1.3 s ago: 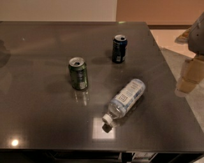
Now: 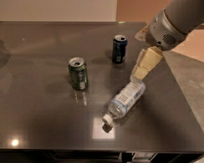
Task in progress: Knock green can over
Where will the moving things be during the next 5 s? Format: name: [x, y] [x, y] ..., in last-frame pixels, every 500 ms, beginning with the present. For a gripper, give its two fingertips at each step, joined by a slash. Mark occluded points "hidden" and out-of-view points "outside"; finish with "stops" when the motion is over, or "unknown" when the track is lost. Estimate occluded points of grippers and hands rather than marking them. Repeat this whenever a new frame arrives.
green can: [78, 74] [78, 74] [78, 74] [78, 74] [78, 74] [78, 73] [79, 73] [87, 70] [97, 68] [101, 72] [103, 76]
robot gripper: [135, 80]/[136, 37] [113, 80]/[117, 38] [96, 81]/[102, 42] [84, 82]/[92, 47] [78, 83]/[85, 53] [74, 82]/[80, 58] [74, 78]/[78, 63] [83, 76]/[85, 61] [94, 76]/[94, 61] [100, 81]/[99, 65] [102, 85]/[101, 69]

